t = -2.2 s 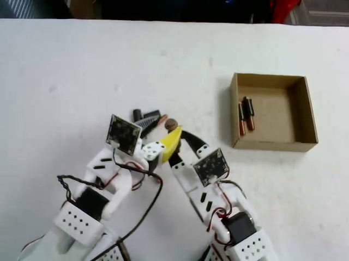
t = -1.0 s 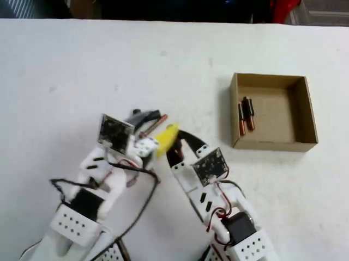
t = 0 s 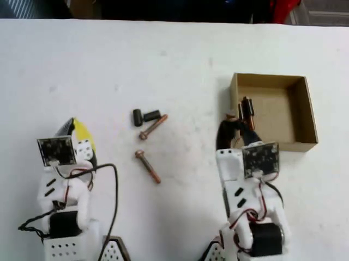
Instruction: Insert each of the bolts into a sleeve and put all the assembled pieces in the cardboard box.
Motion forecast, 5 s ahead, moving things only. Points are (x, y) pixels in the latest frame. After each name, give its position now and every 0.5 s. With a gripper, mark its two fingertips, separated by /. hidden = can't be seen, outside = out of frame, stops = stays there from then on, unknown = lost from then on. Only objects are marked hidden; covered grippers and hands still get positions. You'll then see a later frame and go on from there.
copper bolt: (230, 129) (247, 116) hidden (261, 117) (260, 117) (258, 117) (258, 117) hidden (258, 117) stops
black sleeve: (230, 127) (247, 113) hidden hidden hidden (258, 112) (258, 112) hidden (258, 112) stops
left gripper: (73, 117)/(75, 118) (80, 125)/(82, 125) (83, 128)/(85, 128) (83, 128)/(85, 128) (83, 128)/(85, 128) (83, 128)/(85, 128) (83, 128)/(85, 128) (80, 128)/(82, 129) (69, 130)/(72, 130) (63, 131)/(66, 132) (62, 131)/(65, 132)
right gripper: (223, 121)/(237, 121) (241, 109)/(254, 109) (257, 104)/(269, 105) (259, 108)/(270, 109) (255, 111)/(266, 112) (252, 111)/(266, 113) (252, 100)/(269, 101) (233, 81)/(251, 80) (193, 84)/(208, 76) (163, 102)/(172, 90) (148, 118)/(153, 103)

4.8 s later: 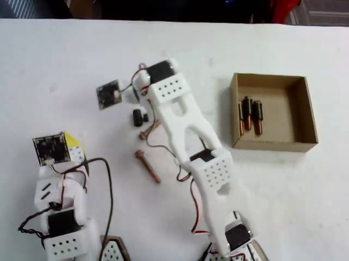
right gripper: (151, 115)/(156, 101) (144, 122)/(150, 106) (145, 122)/(152, 107) (147, 123)/(152, 108) (148, 123)/(152, 109) (150, 122)/(152, 111) (153, 118)/(157, 108) (174, 102)/(182, 95) (196, 85)/(206, 81) (201, 103)/(211, 99) (202, 131)/(212, 127)

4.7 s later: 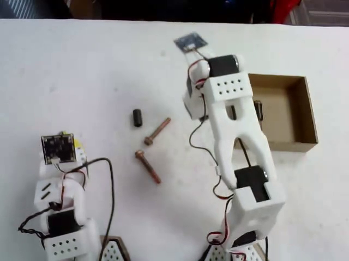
black sleeve: hidden hidden hidden hidden hidden hidden hidden (200, 140) (204, 152) (208, 153) (212, 155)
left gripper: (62, 131)/(64, 132) (62, 131)/(64, 132) (62, 131)/(64, 132) (62, 131)/(64, 132) (62, 131)/(64, 132) (62, 131)/(64, 132) (62, 131)/(64, 132) (69, 138)/(72, 138) (79, 147)/(83, 148) (77, 145)/(80, 146) (74, 143)/(78, 144)
right gripper: (202, 118)/(213, 114) (201, 140)/(212, 135) (198, 156)/(208, 151) (198, 157)/(208, 152) (197, 157)/(208, 152) (196, 157)/(206, 152) (195, 147)/(206, 142) (196, 144)/(208, 139) (199, 156)/(211, 151) (203, 157)/(215, 152) (207, 158)/(219, 154)

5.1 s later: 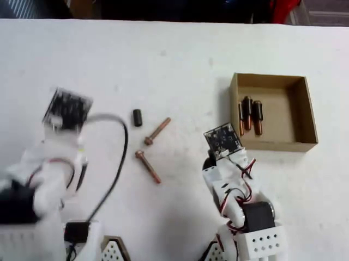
black sleeve: (213, 155) (219, 154) (224, 154) (227, 155) stops
copper bolt: (148, 166) (148, 166) (148, 166) (148, 166) (148, 166) (148, 166) (148, 165) (142, 164) stops
left gripper: (74, 142)/(78, 144) (104, 150)/(110, 151) (115, 158)/(127, 159) (129, 172)/(152, 169) (134, 167)/(158, 159) (136, 165)/(160, 154) (133, 159)/(149, 152) (128, 157)/(143, 152) (125, 159)/(142, 152) (123, 161)/(141, 152) (120, 163)/(140, 152)
right gripper: (208, 158)/(220, 154) (214, 157)/(226, 153) (219, 157)/(231, 154) (222, 157)/(234, 154) stops

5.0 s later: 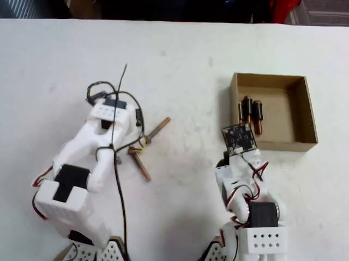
black sleeve: (227, 157) (227, 157) (227, 157) (227, 157) (227, 157) (227, 157) (227, 157) (224, 158) (220, 159) (204, 162) (183, 166)
copper bolt: (140, 164) (139, 165) (139, 165) (138, 165) (134, 166) (130, 167) (126, 174) (125, 165) (125, 146) (109, 140) hidden
left gripper: (120, 163)/(140, 152) (122, 162)/(140, 154) (124, 162)/(140, 156) (126, 162)/(139, 158) (125, 163)/(137, 160) (125, 163)/(135, 163) (123, 168)/(131, 170) (123, 161)/(130, 164) (123, 146)/(130, 148) (111, 138)/(118, 140) (100, 140)/(106, 143)
right gripper: (221, 159)/(233, 157) (221, 159)/(233, 157) (221, 159)/(233, 157) (221, 159)/(233, 157) (221, 159)/(233, 157) (221, 159)/(233, 157) (221, 159)/(233, 157) (219, 160)/(231, 157) (214, 162)/(226, 158) (198, 165)/(210, 160) (178, 165)/(189, 159)

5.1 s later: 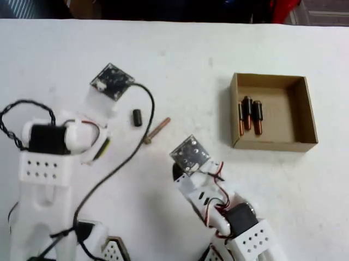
black sleeve: (179, 166) (170, 156) (168, 144) (170, 135) (172, 134) stops
copper bolt: hidden hidden hidden hidden hidden (119, 80) (128, 89) (144, 102) (159, 114) (164, 116) (164, 116)
left gripper: (98, 141)/(104, 144) (101, 130)/(107, 132) (101, 115)/(107, 116) (111, 106)/(118, 107) (120, 97)/(126, 99) (116, 82)/(126, 83) (123, 83)/(135, 83) (139, 96)/(151, 97) (153, 107)/(166, 109) (158, 109)/(171, 111) (158, 109)/(171, 111)
right gripper: (174, 165)/(184, 159) (165, 157)/(175, 149) (161, 144)/(173, 137) (162, 134)/(175, 128) (163, 133)/(177, 127) stops

